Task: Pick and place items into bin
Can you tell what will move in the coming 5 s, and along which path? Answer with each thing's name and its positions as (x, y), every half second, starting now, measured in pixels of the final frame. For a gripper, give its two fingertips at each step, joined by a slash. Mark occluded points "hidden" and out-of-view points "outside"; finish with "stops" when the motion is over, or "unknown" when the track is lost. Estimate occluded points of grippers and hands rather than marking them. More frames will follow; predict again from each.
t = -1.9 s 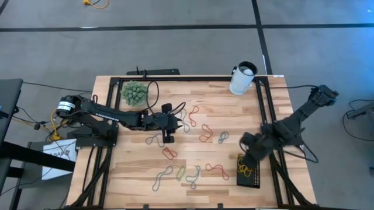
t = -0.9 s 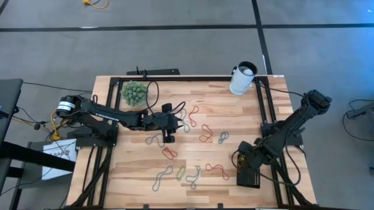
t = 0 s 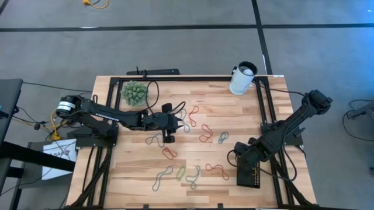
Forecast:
red rubber band: (206, 133) (206, 133) (206, 133) (206, 133) (206, 133) (206, 133) (206, 133) (206, 133) (206, 137) (232, 152) (244, 169)
robot's left gripper: (183, 121)/(184, 125) (188, 114)/(188, 119) (156, 91)/(158, 96) (154, 104)/(156, 108) (157, 106)/(158, 110) stops
robot's right gripper: (242, 163)/(243, 161) (227, 144)/(228, 142) (238, 123)/(238, 120) (221, 131)/(221, 129) (209, 140)/(209, 138) (208, 138)/(208, 137) (209, 138)/(209, 137) (209, 138)/(209, 138) (209, 139)/(209, 139) (235, 156)/(235, 156) (246, 171)/(246, 171)

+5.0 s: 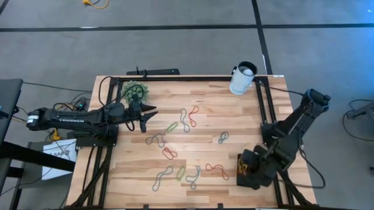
red rubber band: (244, 169) (244, 177) (245, 179) hidden hidden (248, 181) stops
robot's right gripper: (246, 171)/(246, 171) (249, 180)/(249, 180) (247, 176)/(247, 176) (248, 176)/(249, 174) (234, 164)/(235, 161) (220, 162)/(221, 159) (219, 169)/(220, 166) (220, 169)/(221, 166) (221, 165)/(222, 163) (221, 166)/(221, 165) (228, 167)/(228, 167)

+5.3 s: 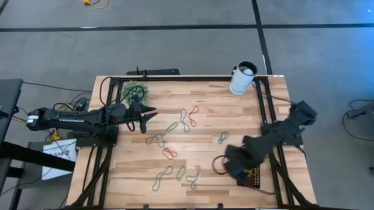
red rubber band: (169, 153) (169, 153) (169, 153) (169, 153) (169, 153) (169, 153) (169, 153) (169, 153) (171, 153) (180, 148) (187, 142)
robot's left gripper: (156, 109)/(158, 113) (156, 109)/(158, 113) (156, 109)/(158, 113) (156, 109)/(158, 113) (156, 109)/(158, 113) (155, 116)/(156, 119) (162, 138)/(161, 142) (168, 147)/(167, 151) (173, 150)/(173, 154) (183, 147)/(183, 147) (189, 137)/(189, 137)
robot's right gripper: (243, 161)/(243, 161) (256, 168)/(256, 168) (251, 175)/(251, 175) (245, 171)/(247, 168) (230, 148)/(231, 145) (229, 124)/(230, 122) (215, 116)/(217, 114) (213, 115)/(215, 113) (214, 110)/(216, 109) (202, 124)/(203, 122) (192, 137)/(193, 134)

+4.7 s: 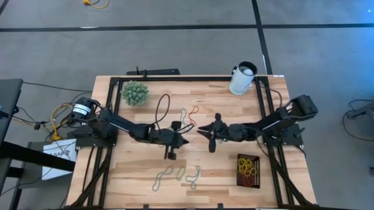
red rubber band: (186, 145) (187, 140) (189, 138) (189, 138) (189, 139) (189, 139) (228, 151) (250, 174) (252, 175) (250, 174) (248, 174)
robot's left gripper: (189, 142)/(189, 142) (188, 136)/(188, 136) (190, 135)/(190, 135) (190, 136)/(190, 136) (190, 135)/(190, 135) (190, 132)/(190, 135) (188, 125)/(189, 129) stops
robot's right gripper: (197, 131)/(198, 128) (191, 139)/(191, 135) (190, 139)/(191, 134) (191, 137)/(191, 134) (191, 136)/(191, 135) (191, 137)/(191, 137) (224, 147)/(224, 147) (250, 174)/(250, 174) (254, 175)/(254, 175) (251, 178)/(252, 176) (252, 181)/(254, 179)

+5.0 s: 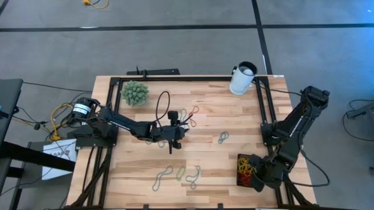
robot's left gripper: (188, 124)/(189, 128) (188, 124)/(189, 128) (188, 124)/(189, 128) (188, 124)/(189, 128) (187, 115)/(189, 119) (165, 86)/(166, 91) (167, 92)/(168, 96) (168, 95)/(169, 99) stops
robot's right gripper: (252, 181)/(254, 179) (251, 180)/(253, 178) (249, 182)/(250, 180) (243, 177)/(244, 175) (235, 164)/(235, 162) (232, 132)/(232, 129) (215, 108)/(216, 106) (201, 115)/(202, 113) (189, 118)/(190, 115) (191, 117)/(192, 115) (191, 119)/(191, 118)

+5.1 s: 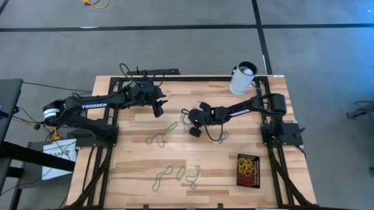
robot's right gripper: (192, 121)/(192, 120) (225, 139)/(225, 139) (256, 171)/(256, 171) (258, 176)/(258, 176) (243, 177)/(244, 176) (245, 182)/(247, 179) (236, 144)/(238, 141) (221, 134)/(222, 132) (220, 135)/(221, 133) (222, 140)/(222, 138) (217, 144)/(217, 142)

